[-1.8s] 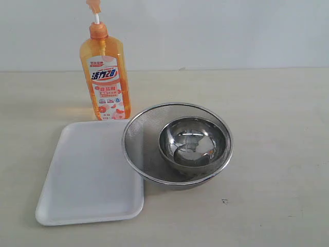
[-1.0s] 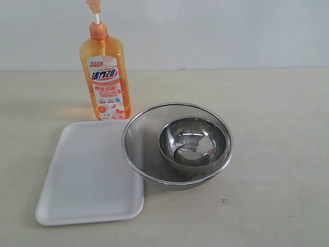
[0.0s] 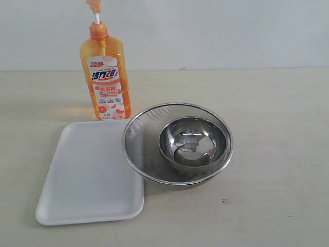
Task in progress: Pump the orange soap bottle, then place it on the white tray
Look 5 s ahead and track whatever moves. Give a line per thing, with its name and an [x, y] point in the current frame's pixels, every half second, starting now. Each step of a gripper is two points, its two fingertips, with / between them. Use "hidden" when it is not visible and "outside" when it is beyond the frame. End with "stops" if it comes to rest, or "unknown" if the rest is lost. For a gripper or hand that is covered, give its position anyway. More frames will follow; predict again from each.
robot's left gripper: outside outside outside outside [16, 74]/[18, 74] [30, 32]/[32, 33] [41, 68]/[42, 68] [43, 63]/[44, 64] [59, 61]/[70, 78] [61, 62]/[75, 83] [70, 58]/[86, 79]

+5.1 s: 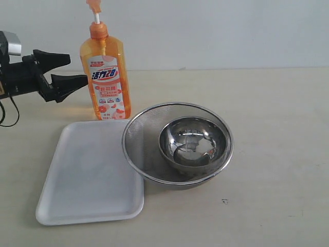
orange soap pump bottle: [105, 72] [107, 72] [109, 72] [109, 72] [109, 72] [113, 72] [117, 72] [116, 71] [106, 69] [97, 68] [96, 67]
robot's left gripper: [73, 59]/[89, 78] [87, 65]/[104, 84] [103, 64]/[118, 87] [103, 65]/[118, 87] [104, 65]/[118, 87] [112, 66]/[126, 89] [113, 66]/[124, 82] [101, 63]/[115, 74] [80, 63]/[100, 73] [80, 62]/[100, 74] [80, 56]/[102, 69]

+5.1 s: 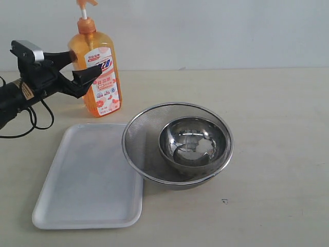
orange soap pump bottle: [96, 67] [96, 67] [97, 67] [97, 66] [97, 65] [96, 63] [94, 61] [94, 60] [95, 60] [103, 54] [138, 21]
robot's left gripper: [78, 54]/[102, 68] [75, 51]/[100, 64] [86, 49]/[111, 62] [89, 45]/[114, 58] [93, 48]/[117, 60] [95, 48]/[114, 56] [94, 45]/[113, 53] [94, 44]/[113, 52] [95, 44]/[114, 51] [103, 38]/[121, 44] outside

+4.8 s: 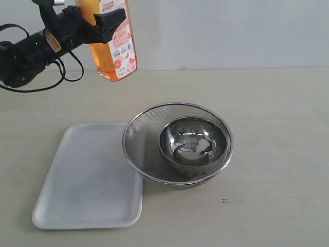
orange soap pump bottle: [106, 25] [185, 16] [250, 22] [275, 51] [278, 62] [276, 68] [274, 74] [271, 86] [268, 98] stops
robot's left gripper: [106, 5]/[126, 11] outside outside [284, 25]/[316, 41] [284, 48]/[314, 66] [277, 51]/[307, 65] [280, 55]/[309, 71] [271, 77]/[299, 94] [270, 80]/[297, 97] stops

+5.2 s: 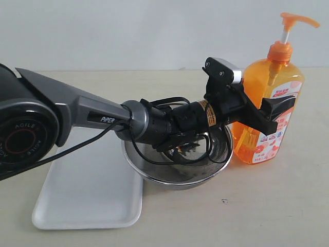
robot's left gripper: [270, 80]/[297, 97] [273, 68]/[306, 86] [275, 62]/[308, 80] [276, 59]/[310, 78] [255, 56]/[286, 77] [174, 53]/[200, 76] [116, 91]/[140, 113] [116, 91]/[140, 113] [116, 91]/[140, 113] [117, 92]/[141, 114] [119, 94]/[141, 116]
robot's right gripper: outside outside outside outside outside outside outside outside outside [324, 99]/[325, 99] [284, 102]/[327, 95]

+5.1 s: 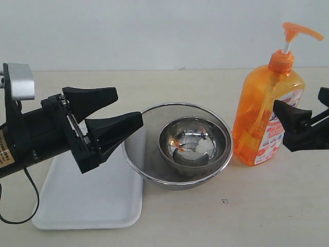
orange soap pump bottle: [268, 105] [268, 105] [264, 104] [260, 102] [255, 101] [250, 99] [250, 98] stops
steel mesh strainer: [177, 146] [177, 146] [177, 146] [177, 146] [174, 146] [170, 147] stops
small steel bowl: [193, 144] [193, 144] [193, 144] [193, 144] [189, 144] [184, 145] stops
robot's left gripper: [119, 94]/[141, 116] [120, 95]/[142, 119] [122, 97]/[144, 122] [122, 97]/[144, 122] [122, 98]/[144, 123] [123, 98]/[144, 124] [127, 81]/[148, 103] [171, 77]/[188, 97] [208, 96]/[228, 123] [210, 92]/[213, 95] [229, 100]/[230, 101]
robot's right gripper: [277, 104]/[317, 92] [273, 107]/[297, 97] [277, 104]/[315, 92] [255, 120]/[291, 110] [248, 113]/[281, 101] [258, 113]/[276, 105] [254, 107]/[293, 91] [243, 108]/[279, 89] [247, 104]/[276, 92] [254, 101]/[277, 92] [291, 78]/[292, 77]

